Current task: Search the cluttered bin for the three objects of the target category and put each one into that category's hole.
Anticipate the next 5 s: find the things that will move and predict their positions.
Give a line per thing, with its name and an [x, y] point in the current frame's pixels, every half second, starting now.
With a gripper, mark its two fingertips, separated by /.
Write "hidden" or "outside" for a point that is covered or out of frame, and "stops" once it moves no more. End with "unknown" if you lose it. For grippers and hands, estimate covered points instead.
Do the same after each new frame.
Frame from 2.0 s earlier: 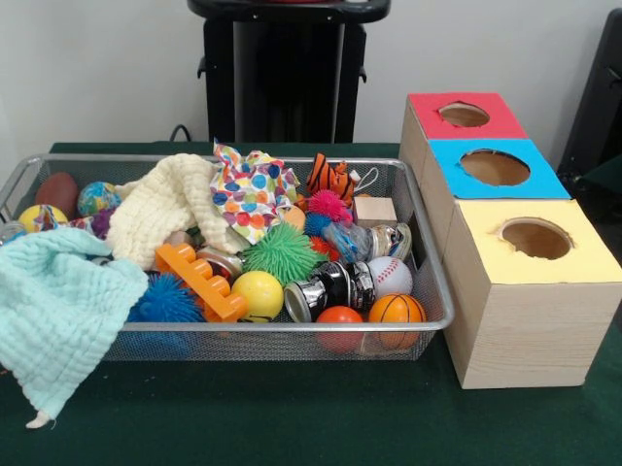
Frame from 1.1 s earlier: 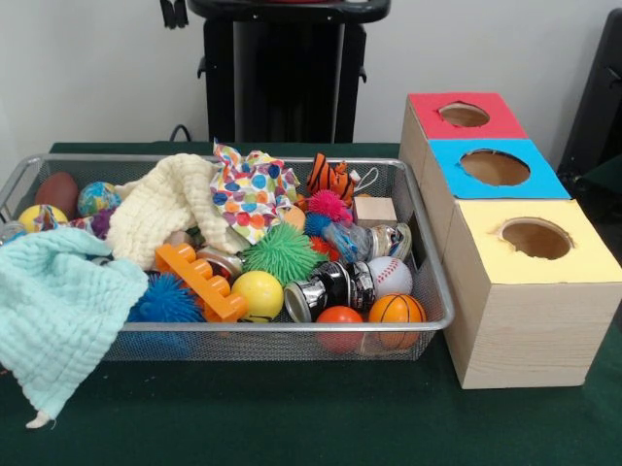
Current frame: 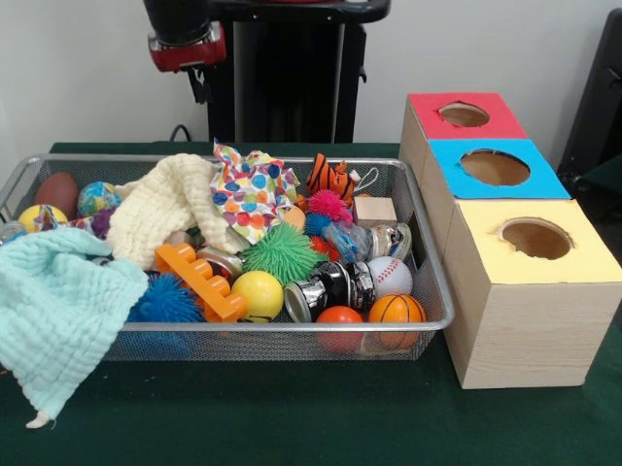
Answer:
gripper: [205, 104]/[205, 104] [223, 113]/[223, 113] [238, 115]/[238, 115] [226, 114]/[226, 114] [216, 114]/[216, 114] [213, 129]/[213, 129] [210, 153]/[210, 153] [213, 155]/[212, 155] [234, 151]/[210, 156] stops

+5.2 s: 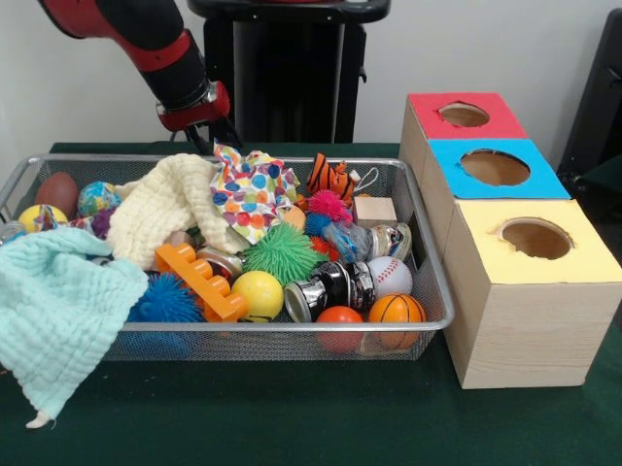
gripper: [232, 150]/[210, 156] [230, 152]/[210, 157] [219, 157]/[219, 157] [219, 157]/[219, 157] [216, 156]/[216, 156] [177, 134]/[177, 134] [145, 101]/[145, 101] [155, 106]/[155, 106] [193, 133]/[193, 133] [224, 150]/[224, 150] [242, 158]/[242, 158]

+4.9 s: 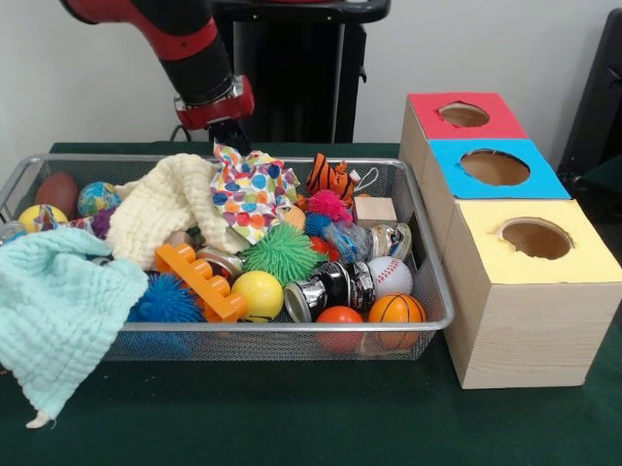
gripper: [238, 155]/[238, 155] [241, 167]/[241, 167] [238, 176]/[238, 176] [239, 177]/[231, 180] [253, 176]/[226, 184] [245, 160]/[218, 168] [231, 147]/[203, 156] [228, 165]/[198, 175] [229, 178]/[200, 189] [231, 195]/[202, 206] [219, 187]/[190, 197]

